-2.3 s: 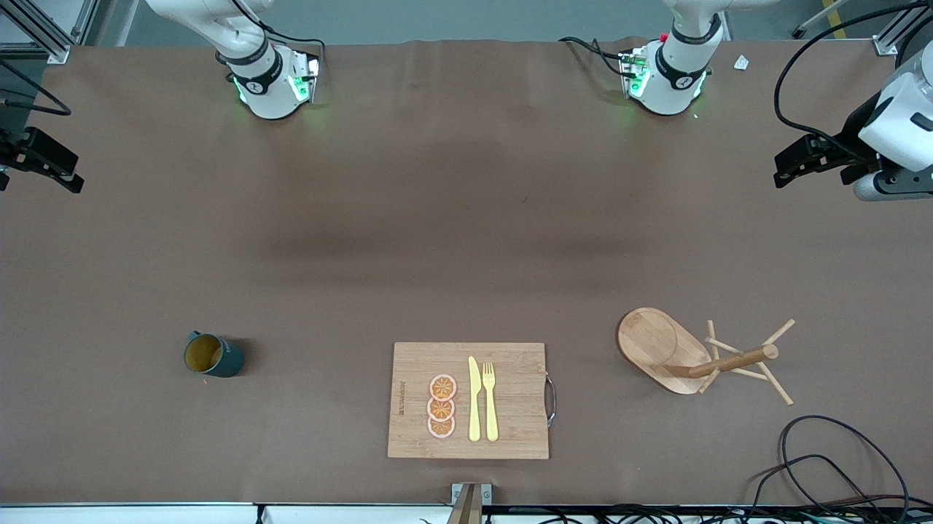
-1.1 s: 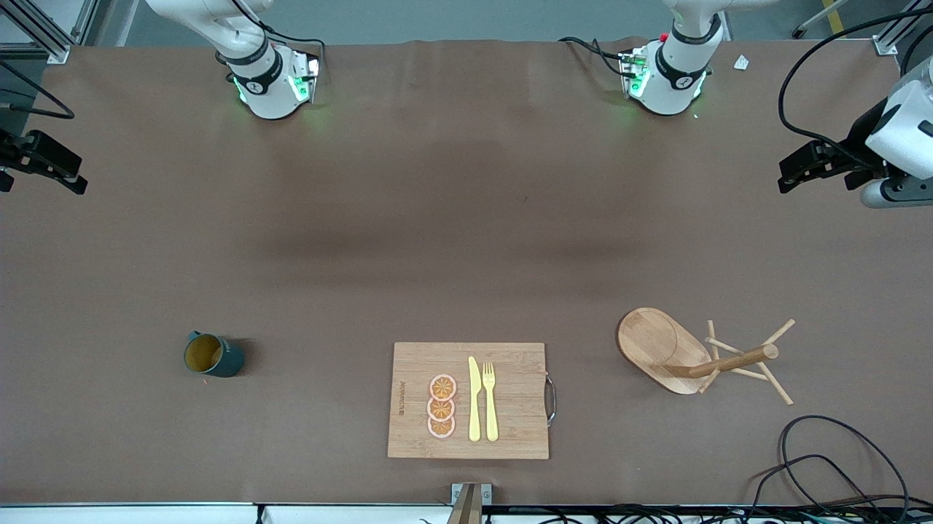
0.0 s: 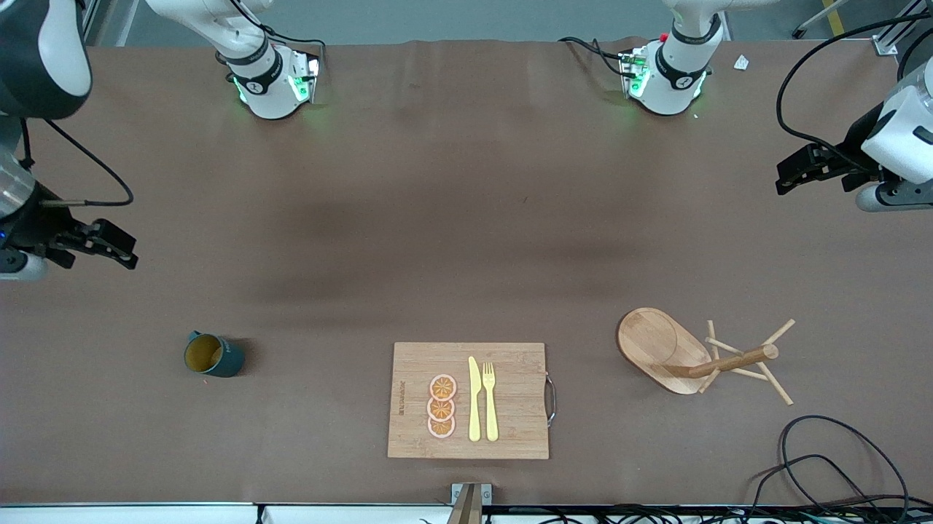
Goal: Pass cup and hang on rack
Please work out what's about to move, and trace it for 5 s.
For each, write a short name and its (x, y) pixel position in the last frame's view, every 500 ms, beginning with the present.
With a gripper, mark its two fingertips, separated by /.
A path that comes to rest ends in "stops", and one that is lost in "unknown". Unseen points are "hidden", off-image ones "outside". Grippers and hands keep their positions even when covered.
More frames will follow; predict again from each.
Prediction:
robot's right gripper: (74, 263)/(132, 264) (127, 295)/(178, 295) (170, 332)/(217, 333) (183, 341)/(227, 343) (185, 350)/(228, 353) (200, 352)/(241, 356) (205, 351)/(241, 354) (211, 353)/(238, 355) (220, 354)/(231, 355) (222, 355)/(224, 355) (212, 356)/(214, 356)

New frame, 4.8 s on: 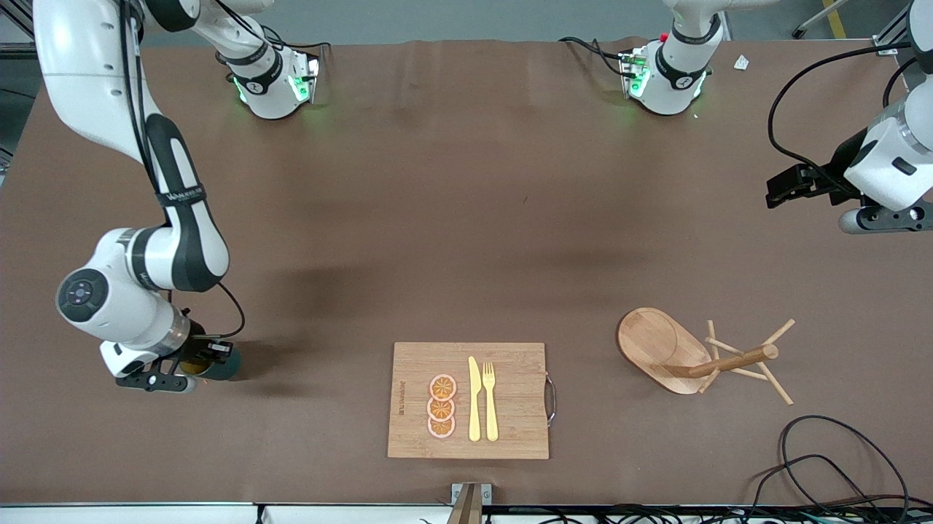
dark teal cup: (211, 360) (245, 339) (345, 308) (446, 272) (490, 240) (498, 230) (507, 224) stops
robot's left gripper: (771, 203)/(829, 200) (771, 203)/(829, 200) (772, 203)/(830, 200) (772, 203)/(830, 200) (772, 204)/(831, 200) (773, 204)/(831, 200) (773, 204)/(831, 200) (773, 204)/(831, 200) (773, 204)/(832, 200) (770, 203)/(829, 200) (725, 207)/(782, 199)
robot's right gripper: (219, 358)/(221, 358) (229, 338)/(231, 338) (365, 298)/(367, 298) (463, 266)/(465, 266) (510, 227)/(512, 226) (516, 218)/(518, 218) (523, 217)/(525, 217) (523, 214)/(530, 214) (509, 206)/(544, 208) (504, 195)/(550, 198) (366, 248)/(421, 257)

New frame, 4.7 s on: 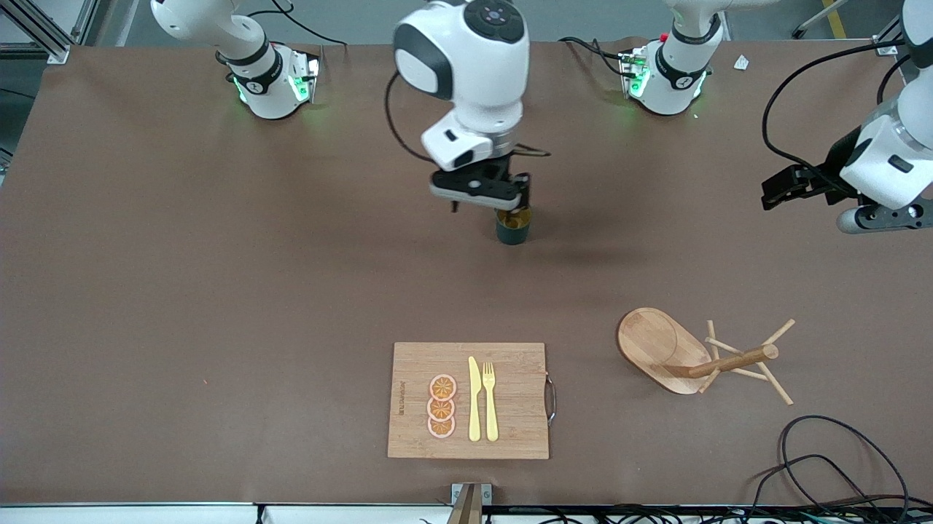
dark teal cup: (512, 220) (512, 220) (512, 220) (512, 220) (512, 220) (512, 220) (512, 220) (512, 220) (526, 224) (544, 230) (563, 236)
robot's left gripper: (766, 205)/(824, 200) (687, 206)/(742, 194) (577, 197)/(625, 175) (506, 197)/(543, 169) (475, 188)/(504, 162) (484, 191)/(510, 166) (491, 199)/(513, 179) (495, 203)/(512, 188) (500, 203)/(506, 198) (498, 212)/(504, 206) (538, 216)/(545, 208)
robot's right gripper: (456, 209)/(505, 218) (275, 288)/(333, 298) (114, 329)/(182, 331) outside/(51, 287) outside outside/(41, 223) (1, 220)/(65, 220) outside/(57, 221) outside/(52, 222) outside/(38, 224) outside/(29, 223)

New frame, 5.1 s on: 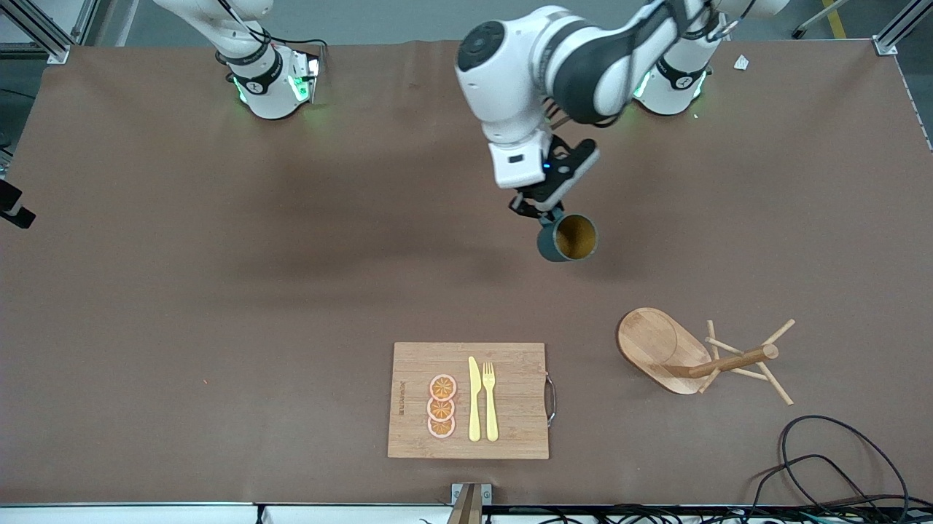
dark teal cup: (567, 237) (609, 247) (651, 256) (682, 266) (687, 279) (688, 292) (686, 306) (683, 313) (682, 319) (687, 323) (699, 331)
robot's left gripper: (553, 217)/(560, 210) (619, 229)/(627, 221) (667, 238)/(677, 232) (696, 243)/(705, 238) (708, 256)/(715, 250) (707, 277)/(709, 268) (706, 291)/(707, 281) (710, 303)/(709, 292) (708, 309)/(708, 299) (710, 311)/(710, 300) (723, 320)/(722, 309)
robot's right gripper: outside/(29, 223) outside/(32, 222) outside/(48, 223) outside/(51, 221) outside/(62, 219) outside/(63, 219) outside/(63, 218) (14, 213)/(80, 215) (20, 221)/(85, 222) stops

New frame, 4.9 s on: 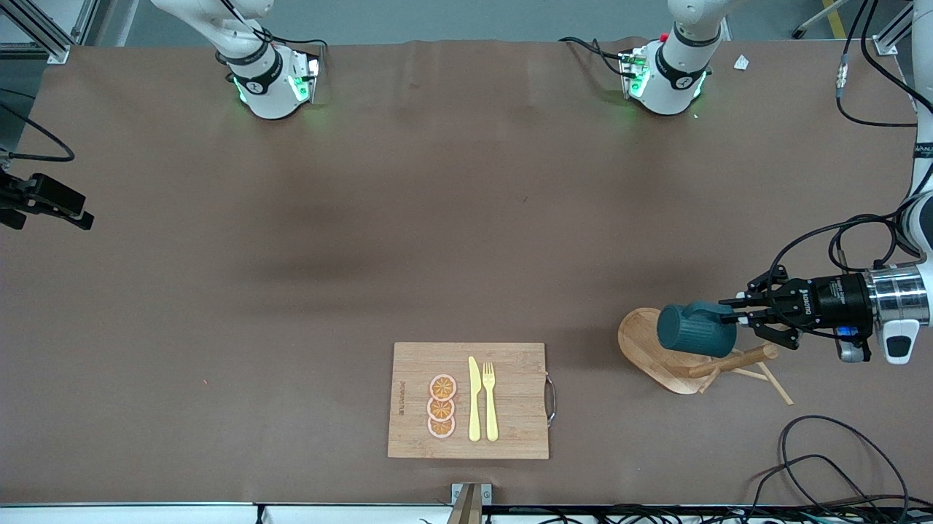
dark teal cup: (697, 329) (710, 339) stops
robot's left gripper: (722, 318)/(721, 307) (736, 329)/(734, 318) (739, 332)/(737, 320) (741, 336)/(738, 323) (753, 352)/(744, 310) (751, 343)/(749, 296) (763, 326)/(770, 283) (766, 285)/(798, 256) (800, 250)/(859, 240) (823, 216)/(890, 210) (824, 206)/(890, 203)
robot's right gripper: (26, 223)/(89, 224) (28, 223)/(90, 224) (38, 224)/(99, 224) (45, 224)/(105, 225) (54, 224)/(113, 224) stops

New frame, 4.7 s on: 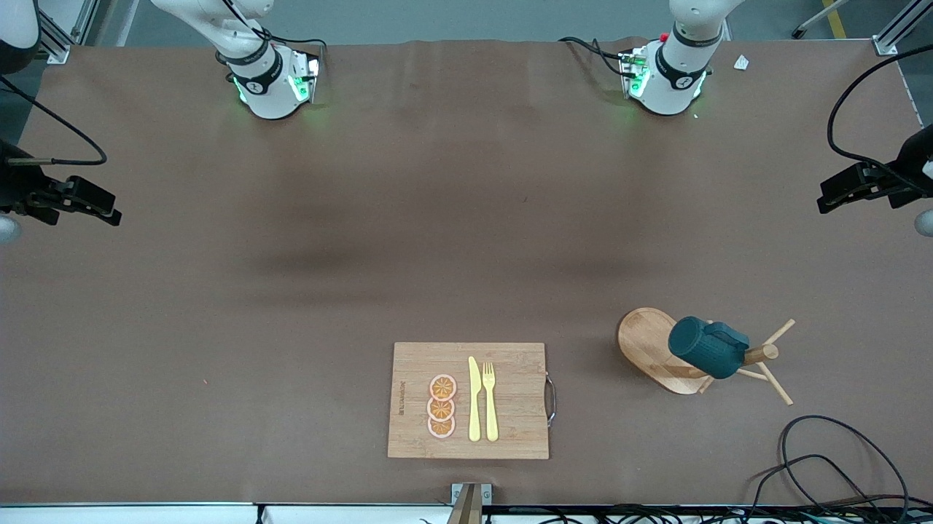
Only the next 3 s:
robot's left gripper: (823, 208)/(889, 203) (815, 202)/(880, 199) (814, 184)/(879, 178) (815, 166)/(878, 164) (808, 165)/(871, 163) (785, 161)/(848, 160) (787, 150)/(850, 149)
robot's right gripper: (59, 219)/(117, 220) (59, 219)/(117, 220) (59, 219)/(117, 220) (59, 219)/(117, 220) (59, 219)/(117, 220) (54, 213)/(112, 214) (59, 187)/(117, 188)

